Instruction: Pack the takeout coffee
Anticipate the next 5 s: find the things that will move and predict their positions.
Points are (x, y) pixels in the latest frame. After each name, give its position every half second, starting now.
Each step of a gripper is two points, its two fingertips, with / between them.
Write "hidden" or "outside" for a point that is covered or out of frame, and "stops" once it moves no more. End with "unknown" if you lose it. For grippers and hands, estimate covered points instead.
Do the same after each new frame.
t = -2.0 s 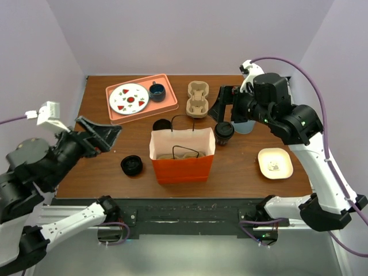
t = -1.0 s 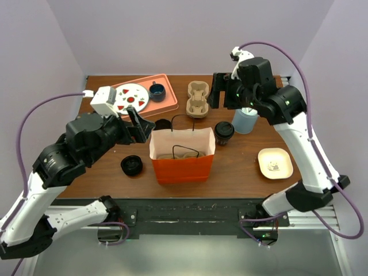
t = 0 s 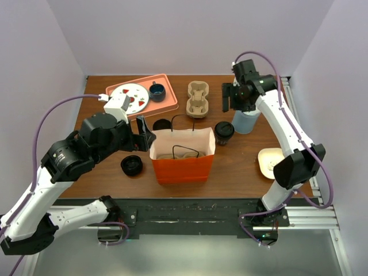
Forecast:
orange paper bag: (182, 156) (182, 156) (182, 156) (182, 156) (182, 156) (182, 156) (182, 156) (182, 156) (182, 159) (182, 163) (183, 165)
black lidded coffee cup: (224, 133) (224, 133) (224, 133) (224, 133) (224, 133) (224, 133) (223, 137) (227, 143) (230, 133) (234, 121) (236, 111)
robot's left gripper: (133, 133)/(154, 136) (134, 135)/(155, 139) (133, 135)/(154, 139) (133, 136)/(154, 139) (132, 136)/(153, 139) (130, 139)/(150, 142) (138, 140)/(154, 142) (148, 140)/(157, 142) (153, 147)/(153, 147) (156, 148)/(156, 148) (155, 144)/(155, 144)
robot's right gripper: (225, 110)/(242, 110) (218, 122)/(234, 117) (217, 127)/(232, 120) (217, 131)/(232, 124) (218, 132)/(232, 126) (218, 132)/(231, 126) (217, 135)/(231, 130) (221, 141)/(235, 136) (225, 137)/(241, 133) (229, 138)/(245, 134) (236, 112)/(253, 108)

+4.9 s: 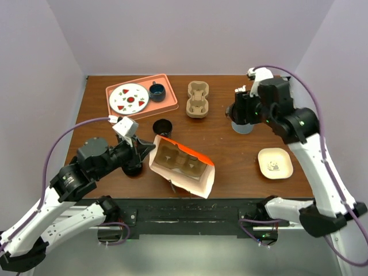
orange paper bag: (182, 166) (185, 162) (187, 158) (187, 158) (186, 159) (184, 160) (183, 161) (183, 162) (184, 164) (186, 168) (185, 169)
black lidded coffee cup: (237, 112) (225, 111) (214, 111) (205, 119) (197, 129) (189, 139) (185, 150) (181, 160) (179, 166) hidden hidden
brown pulp cup carrier: (181, 161) (182, 162) (183, 162) (183, 162) (183, 163) (182, 163) (182, 164) (181, 165) (183, 167) (187, 170) hidden
robot's left gripper: (155, 144)/(155, 144) (158, 147)/(158, 147) (159, 147)/(159, 147) (154, 141)/(161, 144) (144, 141)/(155, 143) (144, 145)/(156, 146) (143, 147)/(154, 146) (146, 149)/(158, 149) (158, 143)/(158, 143) (161, 147)/(164, 148) (158, 150)/(163, 151)
robot's right gripper: (235, 113)/(253, 110) (229, 106)/(245, 97) (220, 116)/(231, 103) (219, 129)/(228, 115) (211, 143)/(219, 128) (194, 142)/(203, 126) (180, 160)/(186, 142) (180, 167)/(186, 149) (183, 168)/(190, 149) (190, 174)/(197, 156) (192, 178)/(199, 159)

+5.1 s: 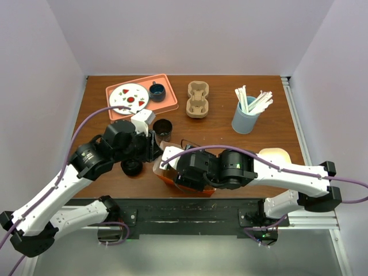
orange paper bag: (185, 169) (185, 166) (186, 163) (186, 167) (187, 171) (189, 174) (189, 178) (187, 178) (188, 175) (190, 173) (187, 174)
robot's left gripper: (158, 150)/(162, 152) (157, 147)/(163, 149) (165, 142)/(165, 142) (162, 155)/(162, 155) (159, 156)/(159, 156) (162, 160)/(162, 160) (154, 156)/(160, 160) (159, 160)/(159, 160) (162, 159)/(162, 159) (163, 159)/(163, 159) (155, 158)/(159, 162)
robot's right gripper: (192, 177)/(199, 159) (191, 178)/(198, 159) (190, 172)/(196, 153) (195, 175)/(200, 157) (190, 177)/(193, 160) (198, 179)/(199, 162) (198, 183)/(199, 166) (197, 184)/(198, 167) (195, 179)/(196, 162) (201, 174)/(202, 157) (197, 178)/(198, 162)

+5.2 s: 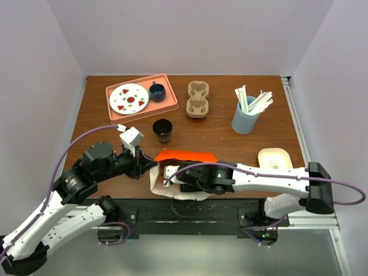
orange paper bag: (185, 174) (186, 171) (187, 171) (184, 169) (186, 167) (187, 167) (191, 161) (191, 161) (190, 162) (188, 161) (187, 158)
black lidded coffee cup: hidden (193, 161) (193, 160) (190, 159) (190, 157) (194, 160) (197, 156) (197, 156) (196, 157) (194, 156) (193, 153)
robot's left gripper: (157, 162)/(157, 162) (160, 161)/(160, 161) (161, 159)/(161, 160) (156, 161)/(157, 162) (158, 162)/(158, 162) (160, 160)/(160, 160) (165, 160)/(165, 160) (165, 160)/(165, 160) (166, 164)/(166, 164) (166, 165)/(166, 165) (167, 161)/(167, 161)
robot's right gripper: (198, 179)/(198, 162) (196, 174)/(196, 158) (195, 172)/(196, 156) (193, 172)/(194, 155) (190, 169)/(190, 153) (196, 174)/(196, 157) (198, 167)/(199, 151) (198, 165)/(197, 150) (197, 164)/(195, 149) (194, 163)/(192, 148) (194, 159)/(192, 145)

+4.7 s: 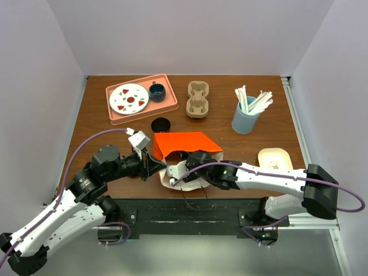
orange paper bag: (187, 160) (187, 157) (190, 156) (192, 154) (194, 154) (196, 154) (195, 151) (193, 151) (191, 150) stops
black lidded coffee cup: (193, 156) (193, 151) (195, 150) (198, 148) (198, 147) hidden hidden hidden (198, 151) stops
robot's left gripper: (166, 165)/(166, 165) (168, 160)/(168, 160) (169, 158)/(169, 158) (170, 154)/(170, 154) (172, 151)/(172, 151) (172, 153)/(172, 153) (170, 153)/(172, 154) (168, 151)/(172, 154) (165, 147)/(172, 152) (158, 143)/(170, 151) (153, 140)/(166, 148)
robot's right gripper: (194, 162)/(191, 148) (195, 159)/(193, 145) (197, 163)/(194, 145) (198, 162)/(197, 145) (201, 164)/(199, 143) (200, 160)/(200, 138) (198, 156)/(198, 135) (197, 151)/(198, 130) (192, 143)/(193, 125) (189, 135)/(191, 120) (185, 129)/(188, 118)

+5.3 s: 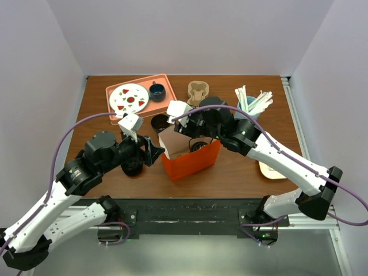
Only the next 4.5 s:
white wrapped straw: (246, 105) (246, 105) hidden (246, 105) (246, 105) (246, 105) (246, 105) (246, 105) (248, 102) (253, 92)
robot's left gripper: (150, 139)/(163, 148) (141, 133)/(158, 143) (139, 126)/(158, 138) stops
robot's right gripper: (180, 126)/(184, 115) (172, 127)/(177, 117) (180, 83)/(191, 74) (240, 72)/(250, 72) (241, 82)/(250, 83) (240, 87)/(244, 88) (243, 86)/(245, 87) (245, 85)/(246, 86) (246, 84)/(248, 84) (253, 75)/(253, 75)

